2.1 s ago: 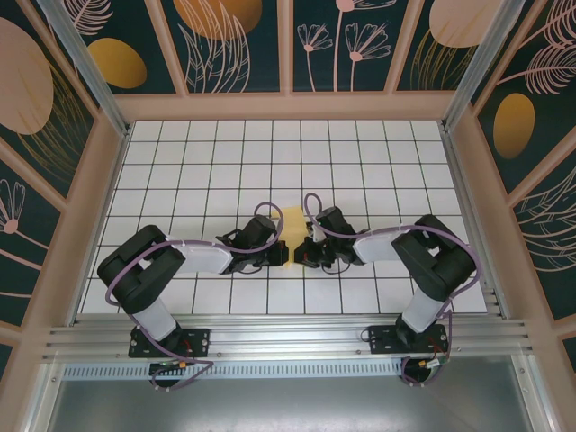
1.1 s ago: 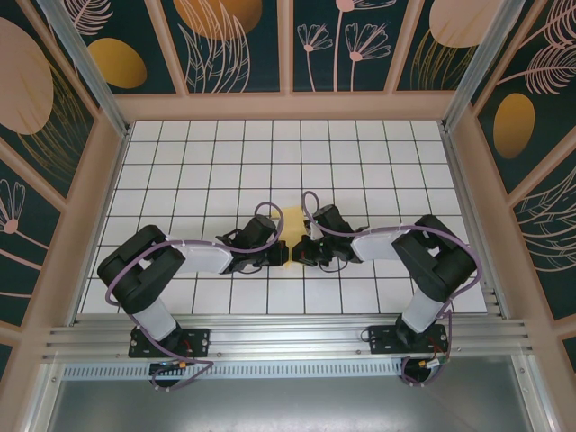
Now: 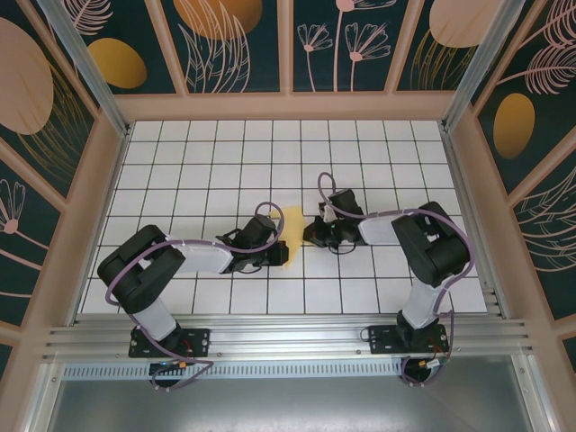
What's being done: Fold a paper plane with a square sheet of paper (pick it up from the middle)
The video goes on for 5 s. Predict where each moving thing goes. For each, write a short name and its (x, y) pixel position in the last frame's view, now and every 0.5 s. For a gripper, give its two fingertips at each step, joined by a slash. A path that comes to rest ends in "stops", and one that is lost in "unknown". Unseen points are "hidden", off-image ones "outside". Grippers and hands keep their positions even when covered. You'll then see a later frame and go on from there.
robot's left gripper: (286, 256)/(286, 256) (282, 257)/(283, 257) (281, 242)/(282, 242) (276, 247)/(277, 247) (276, 247)/(277, 247) (273, 246)/(277, 246) (263, 248)/(274, 249) (269, 259)/(283, 262) (273, 256)/(285, 259) (274, 257)/(284, 260) (275, 257)/(280, 258)
robot's right gripper: (303, 238)/(304, 238) (310, 228)/(314, 230) (303, 232)/(311, 237) (300, 236)/(308, 241) (297, 237)/(304, 241) (295, 236)/(297, 238) (292, 237)/(292, 237) (292, 240)/(293, 241) (292, 240)/(293, 241) (292, 240)/(293, 241) (290, 234)/(293, 237)

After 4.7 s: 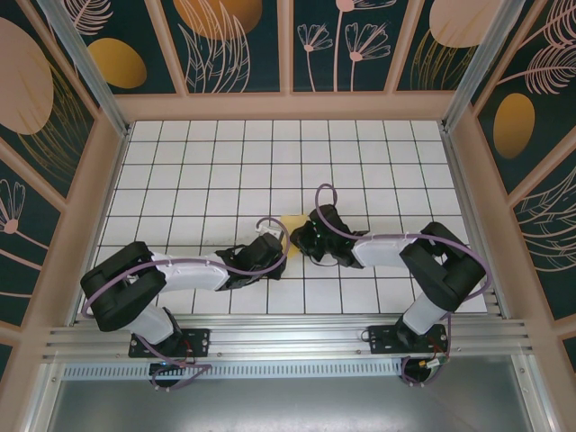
robot's left gripper: (275, 258)/(282, 260) (273, 256)/(280, 257) (267, 253)/(280, 257) (264, 252)/(277, 256) (265, 252)/(271, 254) (263, 252)/(272, 254) (264, 250)/(272, 252) (267, 252)/(268, 252) (272, 257)/(272, 257) (273, 256)/(274, 256) (278, 261)/(278, 261)
robot's right gripper: (291, 239)/(293, 241) (289, 233)/(290, 233) (289, 235)/(290, 235) (287, 231)/(288, 232) (287, 231)/(287, 231) (286, 229)/(287, 231) (286, 230)/(287, 231) (284, 228)/(288, 231) (293, 214)/(303, 219) (285, 236)/(289, 237) (278, 231)/(281, 232)

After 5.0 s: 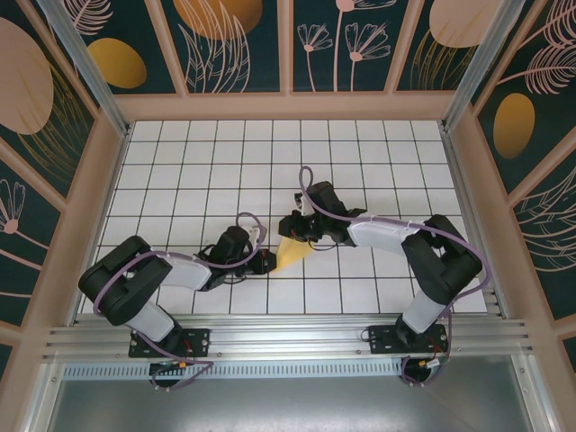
yellow folded paper: (294, 246) (296, 246) (298, 246) (299, 246) (299, 246) (302, 246) (306, 246) (310, 247) (315, 246) stops
robot's left gripper: (277, 261)/(278, 261) (281, 261)/(281, 261) (281, 259)/(285, 259) (280, 258)/(286, 259) (280, 258)/(286, 259) (284, 259)/(285, 259) (291, 260)/(291, 260) (296, 260)/(296, 260) (299, 261)/(299, 261) stops
robot's right gripper: (278, 231)/(281, 232) (281, 232)/(284, 233) (289, 233)/(292, 234) (290, 234)/(293, 235) (291, 234)/(294, 235) (294, 236)/(298, 237) (300, 237)/(304, 239) (304, 238)/(308, 240) (311, 244)/(314, 246) (314, 227)/(321, 232) (305, 239)/(311, 242)

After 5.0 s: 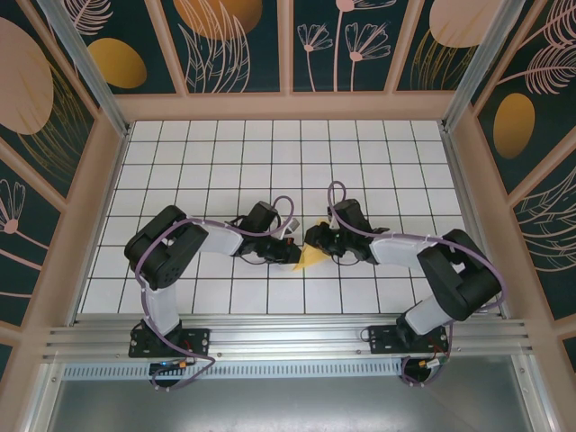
robot's left gripper: (302, 261)/(303, 261) (301, 261)/(304, 261) (300, 263)/(301, 263) (292, 259)/(296, 259) (304, 246)/(304, 246) (306, 257)/(307, 257) (300, 267)/(300, 267) (285, 272)/(286, 272) (309, 252)/(311, 252) (307, 253)/(309, 253) (303, 256)/(304, 256)

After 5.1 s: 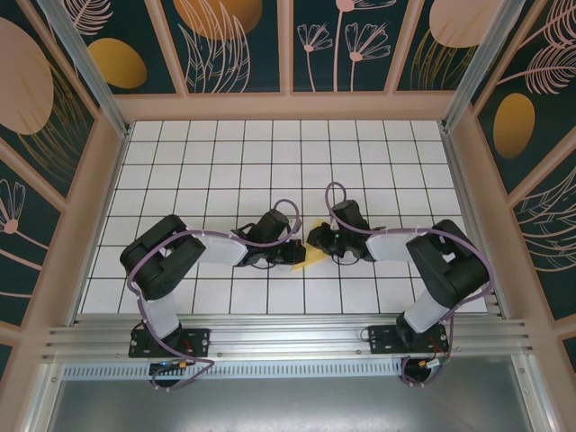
robot's left gripper: (303, 256)/(304, 256) (303, 256)/(304, 256) (302, 255)/(303, 255) (301, 255)/(302, 255) (301, 255)/(302, 255) (300, 254)/(301, 254) (301, 254)/(301, 254) (294, 239)/(296, 239) (304, 246)/(305, 246) (294, 253)/(295, 253) (309, 230)/(310, 230)
robot's right gripper: (309, 240)/(314, 243) (314, 236)/(314, 237) (310, 245)/(310, 245) (319, 233)/(320, 233) (340, 213)/(341, 214) (314, 217)/(315, 218) (313, 236)/(313, 236) stops

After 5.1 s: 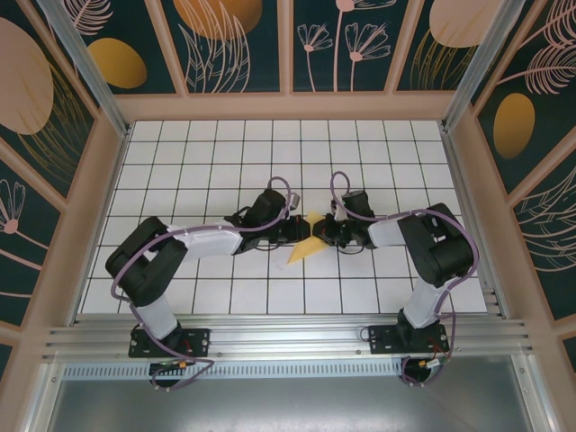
robot's left gripper: (309, 232)/(311, 231) (306, 239)/(307, 238) (305, 247)/(306, 247) (295, 254)/(296, 254) (288, 259)/(290, 259) (282, 259)/(284, 259) (296, 247)/(298, 247) (296, 249)/(298, 248) (290, 250)/(293, 250) (284, 234)/(289, 233) (280, 235)/(285, 234)

